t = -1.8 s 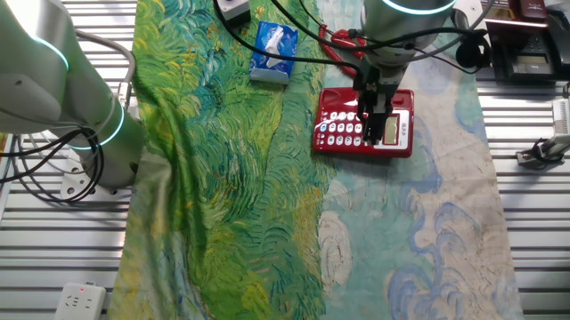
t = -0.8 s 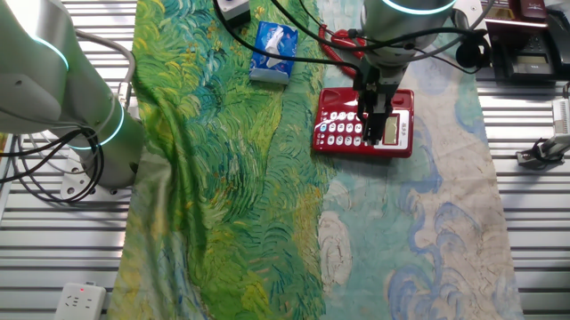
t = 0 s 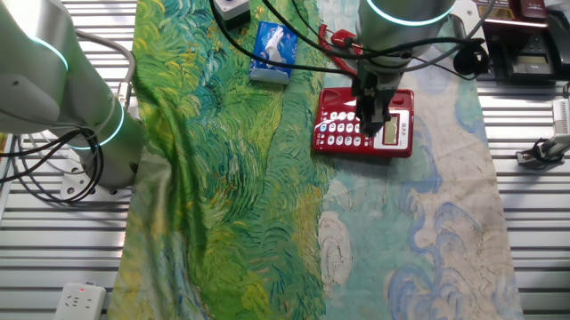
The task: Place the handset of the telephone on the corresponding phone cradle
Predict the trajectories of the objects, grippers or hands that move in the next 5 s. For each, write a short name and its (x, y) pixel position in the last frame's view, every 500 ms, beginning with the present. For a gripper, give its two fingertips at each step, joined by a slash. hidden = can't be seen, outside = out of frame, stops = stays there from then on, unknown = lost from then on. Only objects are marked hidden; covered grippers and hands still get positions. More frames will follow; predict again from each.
gripper: (361, 102)/(365, 132) (363, 115)/(364, 121) (369, 112)/(369, 112) (388, 91)/(388, 91) (388, 93)/(388, 93) (402, 82)/(402, 82) (422, 61)/(422, 61) (430, 53)/(430, 53) stops

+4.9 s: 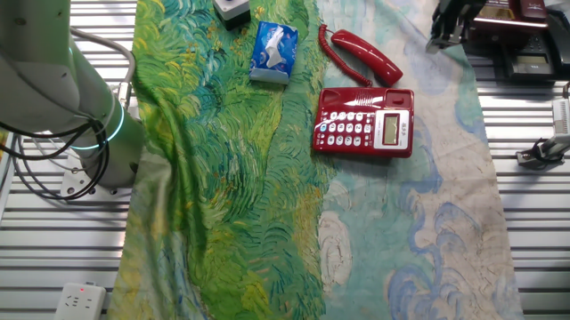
gripper: (429, 51)/(429, 51) (428, 52)/(428, 52) (431, 51)/(431, 51) (428, 51)/(428, 51) (428, 51)/(428, 51) (429, 51)/(429, 51) (428, 51)/(428, 51) (428, 50)/(428, 50) (420, 38)/(420, 38) (405, 27)/(405, 27) (394, 27)/(394, 27)

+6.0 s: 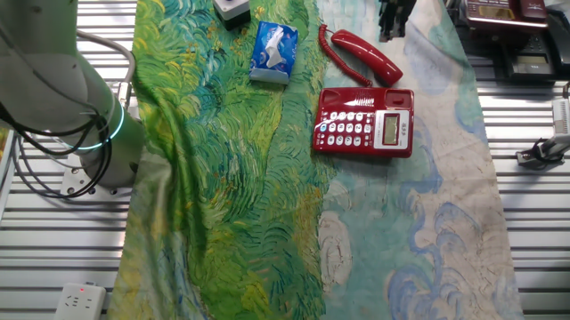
gripper: (382, 43)/(382, 43) (382, 45)/(382, 45) (382, 45)/(382, 45) (382, 45)/(382, 45) (381, 46)/(381, 46) (375, 52)/(375, 52) stops

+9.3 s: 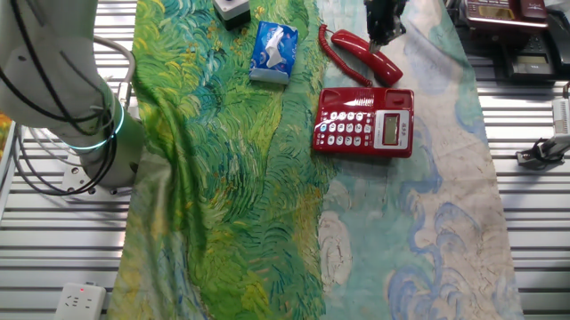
gripper: (374, 54)/(374, 54) (373, 53)/(373, 53) (372, 53)/(372, 53) (372, 53)/(372, 53) (373, 50)/(372, 56) (373, 46)/(372, 60) (374, 44)/(372, 61) (374, 42)/(372, 62) (374, 42)/(372, 62) (373, 43)/(371, 64) (373, 48)/(371, 68)

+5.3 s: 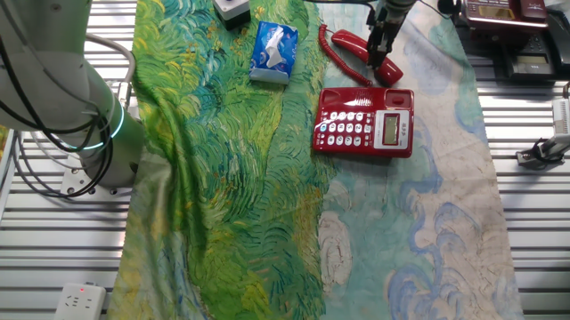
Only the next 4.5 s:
gripper: (373, 49)/(371, 69) (373, 50)/(370, 70) (373, 50)/(370, 69) (372, 50)/(370, 66) (372, 56)/(371, 58) (373, 54)/(372, 61) (374, 48)/(371, 74) (374, 48)/(371, 75) (372, 54)/(370, 71) (371, 50)/(370, 66)

